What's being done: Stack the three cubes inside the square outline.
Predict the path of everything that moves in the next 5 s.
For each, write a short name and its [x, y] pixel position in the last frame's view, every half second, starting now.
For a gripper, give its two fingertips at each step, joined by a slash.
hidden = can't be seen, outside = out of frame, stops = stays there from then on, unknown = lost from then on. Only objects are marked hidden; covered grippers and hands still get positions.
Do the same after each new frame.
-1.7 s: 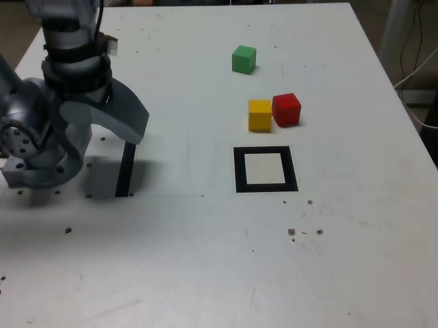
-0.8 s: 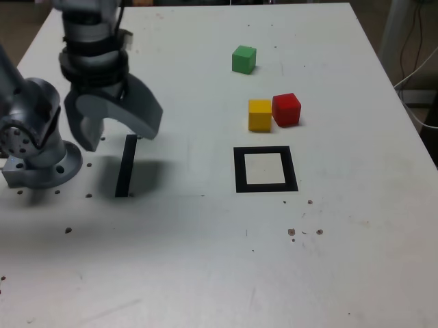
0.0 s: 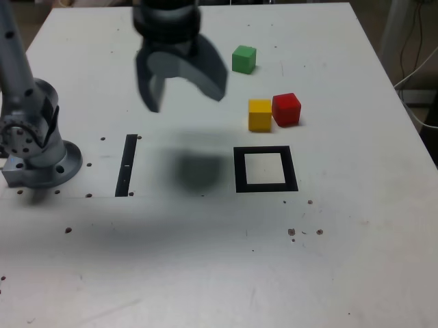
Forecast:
red cube: [286, 110] [286, 110] [286, 110] [286, 110] [286, 110] [286, 110] [286, 110] [286, 110] [288, 111] [285, 117] [269, 134]
yellow cube: [259, 115] [259, 115] [259, 115] [259, 115] [259, 115] [259, 115] [259, 115] [259, 115] [259, 115] [245, 118] [204, 123]
gripper: [222, 114]/[161, 103] [261, 99]/[204, 88] [287, 101]/[233, 87] [312, 97]/[260, 80] [320, 99]/[271, 78] [319, 107]/[280, 77] [314, 116]/[278, 84] [310, 127]/[279, 100] [306, 119]/[288, 104] [311, 118]/[293, 103] [312, 113]/[294, 98]

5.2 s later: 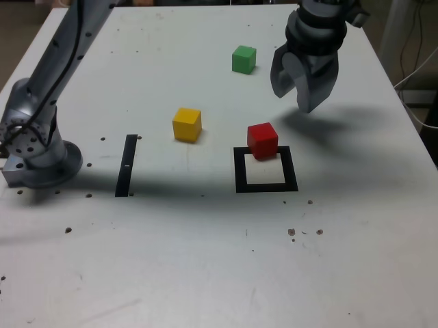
red cube: [263, 141] [263, 141] [263, 141] [263, 141] [263, 141] [263, 141] [259, 140] [257, 139] [246, 132] [244, 137] [252, 146]
gripper: [313, 112]/[294, 98] [313, 124]/[273, 90] [288, 146]/[250, 106] [285, 154]/[250, 115] [277, 164]/[249, 132] [268, 152]/[253, 136] [270, 151]/[254, 135] [271, 149]/[254, 134] [262, 135]/[241, 124] [256, 146]/[232, 140] [264, 157]/[241, 152]

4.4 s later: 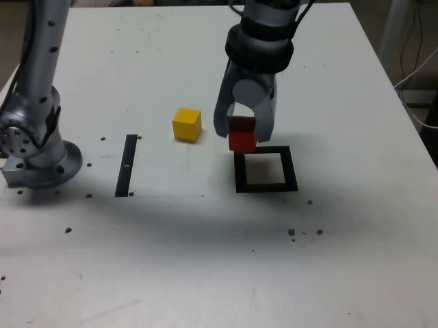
red cube: [242, 135] [250, 144] [258, 154] [264, 162] stops
gripper: [256, 141]/[232, 134] [262, 155]/[238, 151] [281, 164]/[250, 159] [300, 167]/[244, 157] [289, 144]/[231, 132] [256, 120]/[197, 104] [223, 116]/[170, 91] [213, 123]/[164, 99] [207, 139]/[173, 122] [191, 132]/[177, 126] [192, 133]/[178, 127]

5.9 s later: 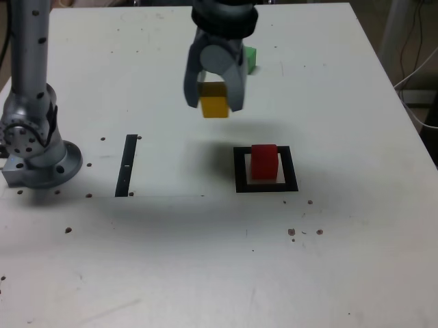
yellow cube: [214, 100] [244, 112] [259, 128] [263, 137] [264, 142] stops
gripper: [220, 109]/[203, 104] [248, 121]/[230, 118] [261, 136]/[244, 132] [266, 146]/[249, 142] [299, 156]/[246, 142] [298, 159]/[241, 142] [305, 154]/[247, 138] [276, 115]/[221, 98] [262, 87]/[211, 70] [258, 63]/[210, 45] [256, 62]/[213, 39]

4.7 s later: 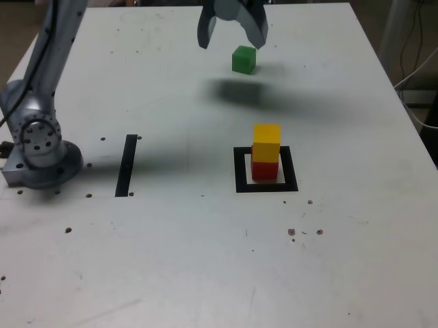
green cube: [244, 59] [244, 59] [244, 59] [244, 59] [246, 60] [245, 61] [242, 62] [239, 63] [242, 78] [252, 100] [258, 119]
gripper: [257, 61]/[211, 42] [260, 62]/[219, 38] [265, 75]/[228, 52] [253, 73]/[235, 61] [249, 70]/[238, 63] [249, 71]/[238, 64] [255, 67]/[243, 61] [253, 66]/[238, 61] [249, 93]/[232, 88] [257, 113]/[240, 107] [262, 133]/[245, 127]

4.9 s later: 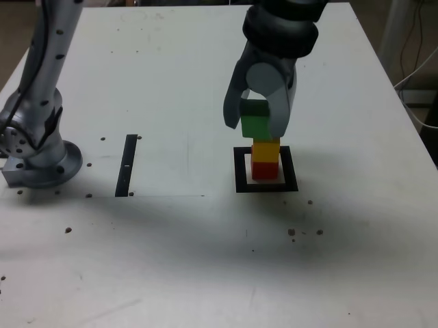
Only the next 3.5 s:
green cube: [256, 119] [264, 121] [271, 123] stops
gripper: [261, 132]/[244, 125] [272, 134]/[252, 127] [311, 149]/[251, 123] [301, 153]/[242, 126] [309, 128]/[247, 104] [264, 103]/[201, 81] [192, 102]/[130, 79] [153, 137]/[92, 118]

